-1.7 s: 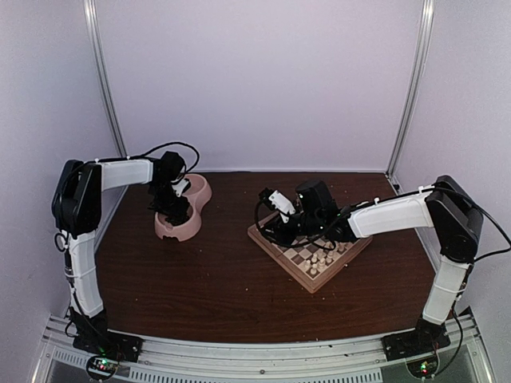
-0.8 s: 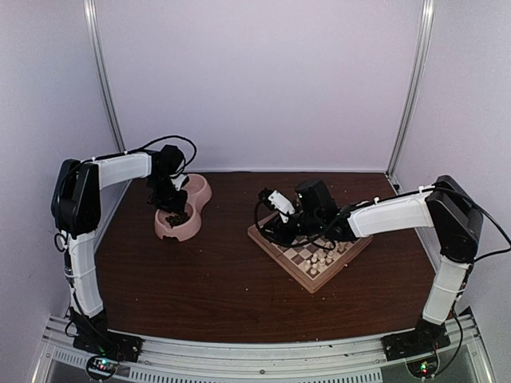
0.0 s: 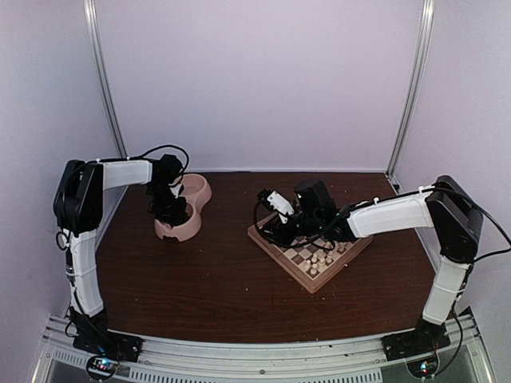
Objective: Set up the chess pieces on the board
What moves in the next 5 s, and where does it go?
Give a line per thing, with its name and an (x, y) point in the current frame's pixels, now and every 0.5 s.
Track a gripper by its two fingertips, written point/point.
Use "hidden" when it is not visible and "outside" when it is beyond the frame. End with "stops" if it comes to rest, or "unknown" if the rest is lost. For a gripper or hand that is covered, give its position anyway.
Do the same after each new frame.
dark chess rook: hidden hidden (176, 213) (185, 209) (199, 207) (241, 219) (259, 225) (260, 229) hidden hidden hidden
robot's left gripper: (170, 222)/(184, 223) (173, 221)/(180, 221) (173, 214)/(177, 214) (173, 208)/(178, 208) (196, 208)/(199, 207) (245, 220)/(249, 220) (256, 225)/(260, 225) (256, 230)/(260, 230) (259, 234)/(263, 233) stops
robot's right gripper: (260, 232)/(263, 229) (260, 232)/(263, 229) (259, 232)/(263, 228) (259, 231)/(262, 227) (262, 231)/(266, 228) (281, 217)/(285, 213) (276, 217)/(288, 207) (271, 237)/(278, 223) (264, 244)/(268, 230) (264, 243)/(267, 234) (264, 242)/(265, 237)

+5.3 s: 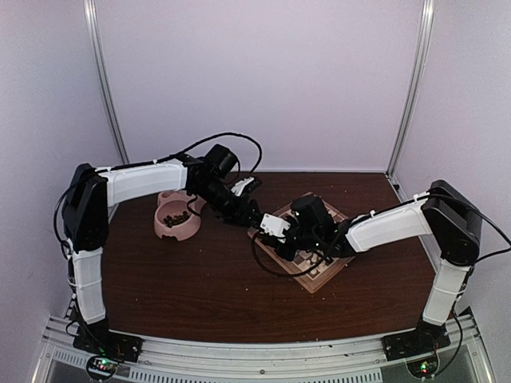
dark chess rook: hidden (265, 231) (264, 228) (263, 225) (263, 224) (264, 223) (268, 223) (271, 235) stops
robot's left gripper: (251, 227)/(264, 227) (239, 207)/(250, 212) (253, 204)/(258, 214) (256, 211)/(260, 222) (262, 211)/(264, 218) (263, 217)/(264, 219) (267, 220)/(268, 221) (273, 232)/(273, 233) (276, 232)/(278, 236) (266, 218)/(276, 234) (232, 187)/(254, 206)
robot's right gripper: (263, 241)/(265, 236) (267, 230)/(269, 226) (263, 229)/(264, 226) (262, 228)/(263, 224) (262, 228)/(263, 224) (262, 228)/(263, 224) (273, 221)/(284, 207) (300, 204)/(317, 195) (301, 202)/(319, 194) (296, 204)/(314, 195) (292, 198)/(318, 188)

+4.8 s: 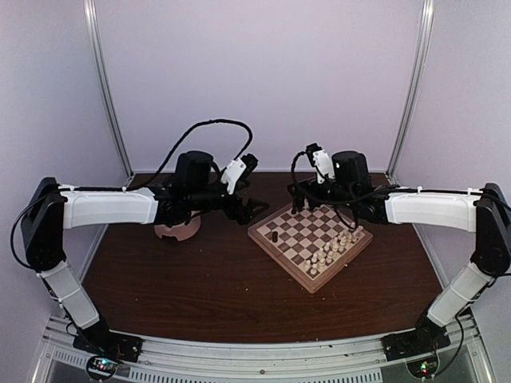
dark chess rook: (275, 237) (275, 237) (275, 237) (275, 237) (275, 237) (275, 237) (275, 237) (275, 236) (277, 224) (293, 204) (304, 194)
robot's left gripper: (250, 185)/(268, 207) (211, 198)/(237, 213) (191, 211)/(218, 222) (191, 213)/(218, 223) (190, 214)/(217, 223) (189, 214)/(216, 223) (188, 214)/(216, 224) (185, 214)/(213, 224) (183, 213)/(211, 223) stops
robot's right gripper: (289, 188)/(316, 179) (283, 212)/(299, 205) (269, 236)/(280, 229) (271, 235)/(280, 228) (272, 235)/(278, 231) (272, 235)/(279, 230) (272, 234)/(278, 230) (273, 234)/(277, 230) (277, 220)/(280, 217) (292, 200)/(296, 198) (304, 191)/(308, 189)

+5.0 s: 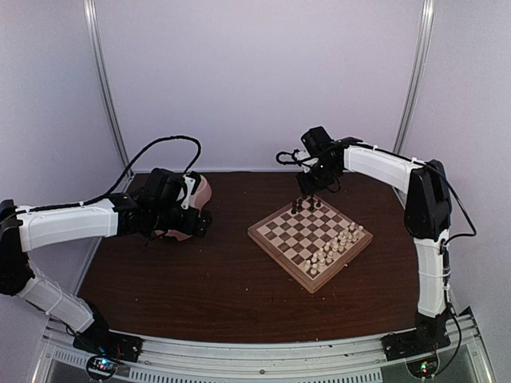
robot's left gripper: (182, 210)/(211, 220) (182, 210)/(211, 220) (184, 207)/(212, 216) (185, 205)/(213, 215) (185, 205)/(214, 215) (185, 205)/(214, 215) (186, 206)/(215, 216) (168, 213)/(187, 213) (173, 210)/(183, 210) (168, 217)/(180, 218) (172, 223)/(180, 222)
robot's right gripper: (304, 191)/(308, 189) (306, 184)/(310, 182) (306, 191)/(310, 190) (306, 194)/(310, 193) (306, 198)/(310, 196) (304, 199)/(311, 196) (302, 188)/(310, 186) (297, 185)/(305, 182) (272, 206)/(279, 201) (267, 207)/(273, 202) (266, 207)/(272, 202)

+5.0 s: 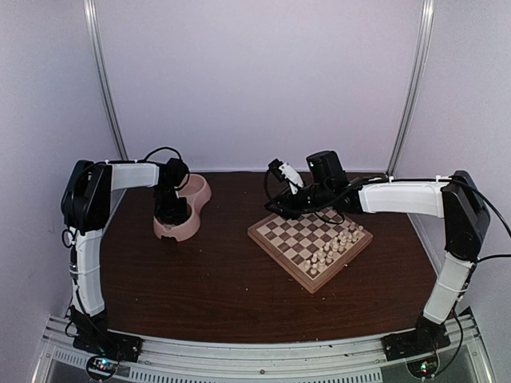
dark chess pawn: hidden hidden (177, 209) (183, 210) (200, 205) (214, 207) (216, 207) (218, 208) (220, 211) stops
small dark chess piece: hidden hidden (172, 213) (180, 218) (197, 217) (210, 219) (212, 219) (214, 220) (217, 222) stops
robot's left gripper: (172, 223)/(179, 223) (170, 218)/(174, 218) (169, 211)/(174, 211) (178, 218)/(182, 218) (201, 210)/(204, 211) (213, 213)/(215, 215) (216, 214)/(217, 216) (218, 214)/(220, 216) (217, 214)/(222, 220) (215, 214)/(221, 220) (219, 223)/(222, 225)
robot's right gripper: (266, 207)/(271, 202) (265, 207)/(271, 202) (265, 207)/(271, 203) (250, 202)/(255, 200) (224, 200)/(230, 204) (218, 193)/(223, 200) (219, 201)/(223, 207) (218, 204)/(221, 207) (221, 207)/(222, 208) stops

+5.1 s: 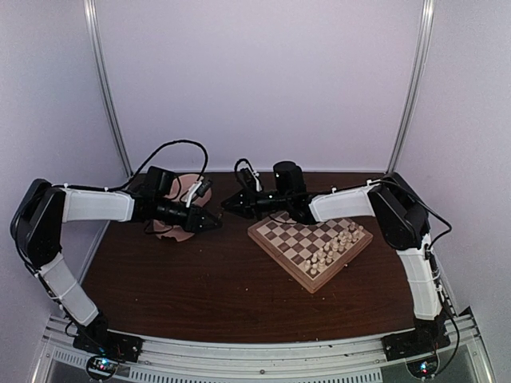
dark chess pawn: (221, 213) (231, 212) (276, 220) (282, 232) (282, 231) (282, 231) (282, 231) (282, 231) (280, 227) (278, 219) (279, 218)
small dark chess piece: (219, 223) (219, 222) (219, 225) (221, 228) (224, 225) (227, 224) (228, 223) (228, 225) (229, 221) (229, 217) (228, 217)
robot's left gripper: (219, 224)/(222, 225) (219, 227)/(220, 228) (219, 231)/(220, 232) (221, 234)/(222, 235) (223, 230)/(224, 231) (226, 228)/(227, 229) (226, 230)/(227, 230) (226, 231)/(228, 232) (227, 227)/(228, 228) (227, 222)/(229, 223) (226, 222)/(228, 223)
robot's right gripper: (223, 205)/(224, 207) (234, 203)/(235, 204) (277, 219)/(279, 218) (276, 227)/(281, 224) (274, 223)/(290, 215) (277, 218)/(290, 212) (281, 231)/(291, 225) (280, 227)/(287, 222) (281, 226)/(283, 224) (278, 216)/(280, 214) (280, 216)/(282, 214)

